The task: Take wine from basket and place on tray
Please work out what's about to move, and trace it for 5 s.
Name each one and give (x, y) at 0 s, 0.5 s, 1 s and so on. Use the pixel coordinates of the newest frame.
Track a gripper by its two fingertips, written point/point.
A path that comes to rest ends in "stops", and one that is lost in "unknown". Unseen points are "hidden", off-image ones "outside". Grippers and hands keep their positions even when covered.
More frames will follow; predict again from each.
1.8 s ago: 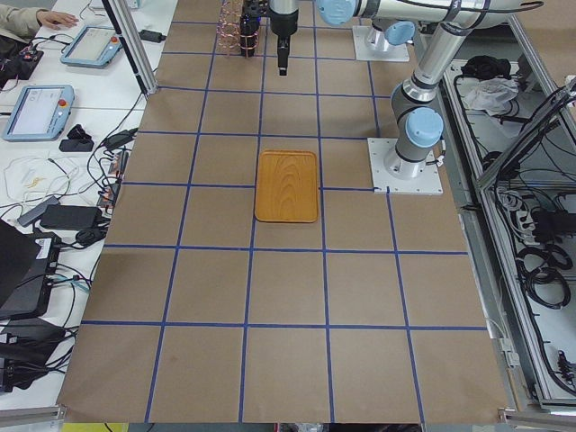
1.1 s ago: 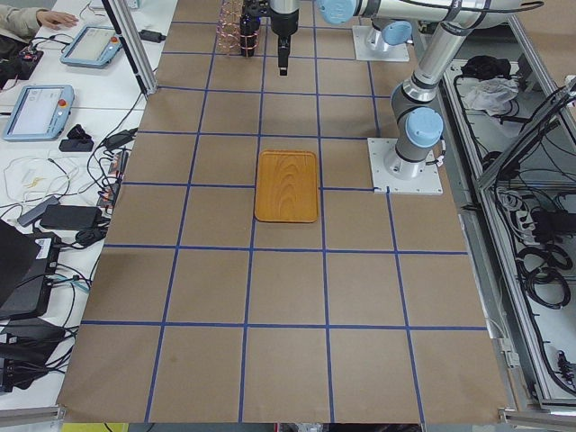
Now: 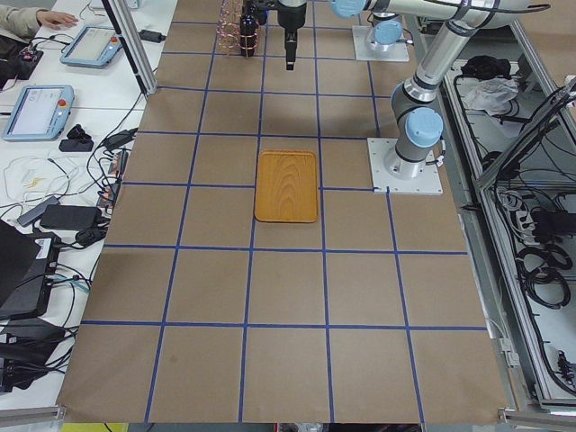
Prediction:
dark wine bottle: (251, 20) (251, 17) (251, 10) (251, 2) (268, 5) (277, 38) (280, 69) (279, 84) (278, 98) stops
robot's left gripper: (290, 70)/(290, 52) (293, 72)/(292, 54) (293, 74)/(292, 55) (292, 75)/(291, 57) (293, 77)/(293, 58) (294, 81)/(293, 62) (294, 85)/(291, 66) (294, 90)/(291, 71) stops
robot's right gripper: outside (250, 2)/outside outside outside outside (284, 13)/(286, 7) (281, 58)/(285, 53) (279, 75)/(284, 71) (279, 77)/(285, 72) (272, 69)/(285, 58) (269, 25)/(276, 10)

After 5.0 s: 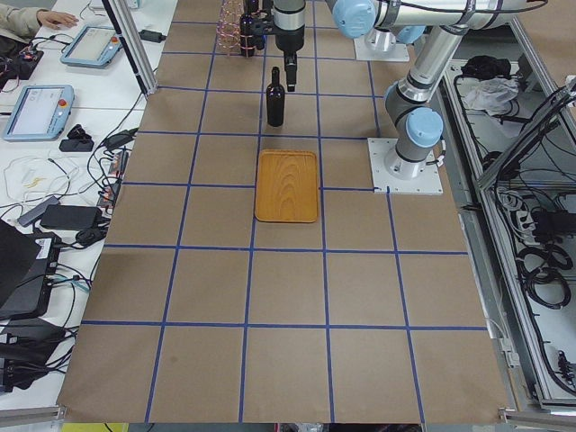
robot's left gripper: (291, 92)/(290, 72) (286, 74)/(288, 56) (280, 69)/(284, 52) (276, 83)/(280, 66) (274, 87)/(278, 73) (274, 86)/(277, 76) (270, 86)/(273, 76) (272, 85)/(273, 79) (274, 82)/(274, 82) (271, 86)/(274, 75) (273, 88)/(278, 71)
robot's right gripper: (269, 23)/(276, 8) outside outside outside outside outside outside stops

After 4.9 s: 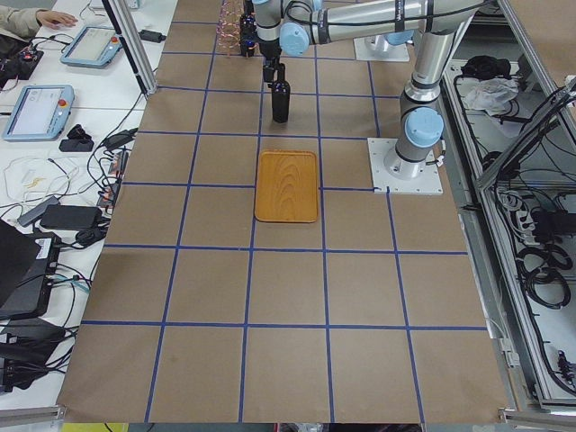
dark wine bottle: (281, 97) (281, 97) (281, 97) (281, 97) (281, 96) (277, 93) (277, 117) (278, 140) (284, 159) (287, 167) (288, 168)
robot's left gripper: (271, 88)/(276, 71) (277, 87)/(281, 70) (278, 85)/(282, 73) (280, 84)/(283, 73) (281, 82)/(282, 76) (277, 77)/(279, 71) (270, 90)/(273, 84) (279, 125)/(282, 118) (285, 148)/(289, 141) (285, 154)/(289, 146) (285, 153)/(291, 137)

